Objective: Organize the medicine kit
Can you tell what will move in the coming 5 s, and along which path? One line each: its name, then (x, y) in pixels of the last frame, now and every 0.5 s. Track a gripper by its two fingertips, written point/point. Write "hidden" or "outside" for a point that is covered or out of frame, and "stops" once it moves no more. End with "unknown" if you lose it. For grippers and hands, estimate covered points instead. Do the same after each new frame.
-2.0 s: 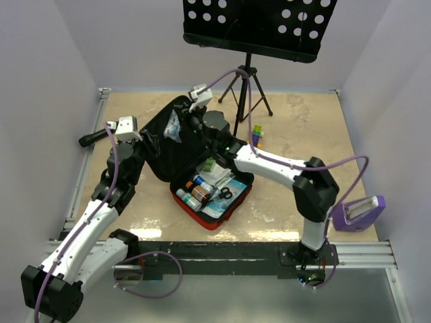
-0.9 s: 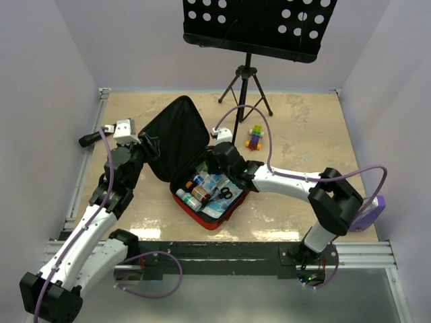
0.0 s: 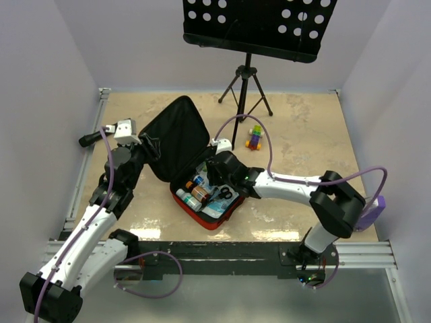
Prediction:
clear blue and white plastic packet: (209, 182) (213, 183) (194, 150) (174, 115) (176, 112) (179, 109) (180, 114) (178, 121) (170, 127) (162, 133) (162, 136)
robot's left gripper: (147, 139)/(158, 138) (147, 140)/(158, 138) (147, 141)/(157, 140) (146, 140)/(154, 139) (153, 139)/(162, 139) (161, 139)/(170, 140) (166, 140)/(174, 142) (166, 141)/(173, 142) (162, 143)/(169, 144) (158, 148)/(164, 149) (151, 145)/(167, 147)
robot's right gripper: (208, 175)/(218, 172) (216, 175)/(216, 175) (203, 124)/(203, 124) (178, 109)/(178, 109) (177, 105)/(177, 105) (181, 102)/(181, 102) (181, 109)/(181, 109) (177, 119)/(177, 119) (166, 127)/(166, 127) (162, 137)/(162, 137) (165, 145)/(165, 145)

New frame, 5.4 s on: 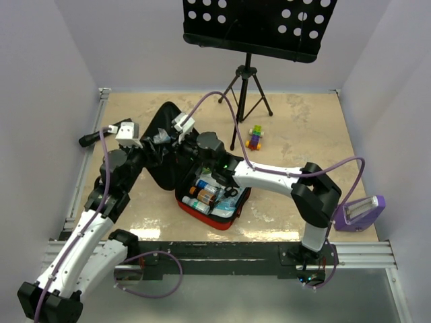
clear blue and white plastic packet: (162, 139) (169, 143) (176, 146) (187, 143) (193, 144) (187, 146) (179, 148) (186, 154) (215, 157) (240, 166) (256, 179)
robot's left gripper: (150, 142)/(162, 142) (143, 134)/(159, 134) (156, 131)/(158, 131) (177, 134)/(179, 135) (180, 143)/(182, 145) (180, 143)/(181, 145) (174, 140)/(176, 141) (177, 147)/(179, 149) (178, 148)/(180, 149) (160, 139)/(162, 139) (166, 144)/(169, 144)
robot's right gripper: (162, 144)/(162, 144) (162, 143)/(162, 143) (174, 142)/(174, 142) (201, 127)/(201, 127) (199, 135)/(199, 135) (188, 144)/(188, 144) (175, 138)/(175, 138) (181, 146)/(181, 146) (214, 154)/(214, 154) (258, 159)/(258, 159) (247, 156)/(263, 162)

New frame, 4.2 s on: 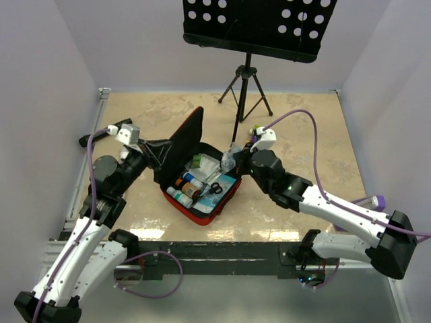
clear blue and white plastic packet: (230, 158) (246, 171) (256, 180) hidden hidden hidden hidden hidden (256, 180) hidden hidden
robot's left gripper: (169, 141)/(171, 142) (162, 141)/(164, 141) (170, 146)/(172, 147) (174, 149)/(176, 150) (173, 149)/(175, 150) (174, 151)/(176, 152) (178, 152)/(180, 153) (181, 154)/(182, 155) (180, 154)/(182, 155) (177, 149)/(179, 150) (171, 146)/(173, 147)
robot's right gripper: (235, 154)/(235, 154) (259, 168)/(260, 168) (220, 148)/(239, 152) (181, 150)/(198, 154) (175, 150)/(190, 156) (187, 150)/(193, 152) (196, 154)/(208, 159) (189, 145)/(200, 150) (194, 147)/(194, 147) (201, 153)/(201, 153) (203, 157)/(203, 157)

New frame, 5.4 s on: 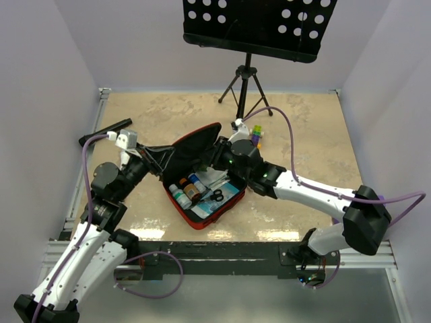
clear blue and white plastic packet: hidden hidden (256, 180) (256, 180) (256, 180) (243, 171) (222, 157) (205, 145) (197, 144) (191, 146) (187, 147)
robot's left gripper: (171, 146)/(172, 147) (171, 145)/(173, 146) (171, 144)/(173, 145) (170, 143)/(172, 144) (170, 144)/(172, 144) (170, 144)/(172, 144) (176, 142)/(178, 143) (176, 142)/(178, 142) (179, 142)/(180, 142) stops
robot's right gripper: (200, 155)/(204, 155) (200, 154)/(208, 155) (209, 152)/(219, 154) (258, 167)/(268, 174) (257, 173)/(267, 179) (260, 171)/(260, 171) (244, 139)/(244, 139) (210, 139)/(210, 139) (204, 137)/(204, 137) (193, 140)/(193, 140) (190, 142)/(190, 142)

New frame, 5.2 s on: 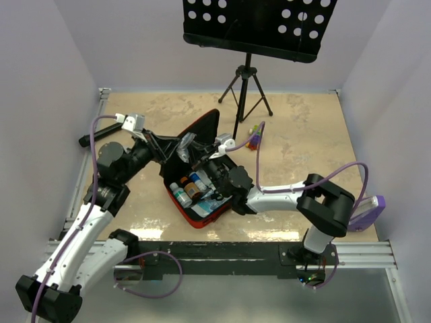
clear blue and white plastic packet: (186, 147) (191, 141) (226, 150) (252, 173) (254, 178) hidden hidden hidden hidden (254, 178) (254, 178)
robot's left gripper: (179, 139)/(180, 140) (172, 137)/(173, 137) (171, 140)/(173, 141) (181, 151)/(182, 152) (188, 157)/(189, 158) (194, 158)/(196, 160) stops
robot's right gripper: (185, 140)/(185, 140) (182, 132)/(182, 132) (232, 139)/(232, 139) (256, 170)/(261, 173) (217, 151)/(234, 154) (195, 159)/(210, 164) (198, 156)/(209, 166) (197, 156)/(207, 167) (201, 158)/(206, 164) (211, 156)/(217, 166) (211, 142)/(219, 152)

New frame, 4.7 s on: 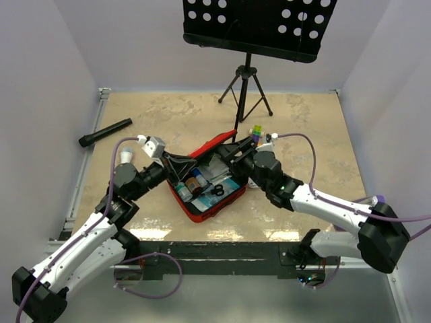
robot's right gripper: (216, 146)/(222, 156) (209, 145)/(215, 152) (210, 149)/(213, 152) (213, 153)/(213, 153) (216, 159)/(218, 160) (213, 156)/(219, 161) (205, 157)/(211, 163) (207, 164)/(213, 169) (209, 166)/(216, 171) (211, 163)/(219, 169) (255, 151)/(262, 156)

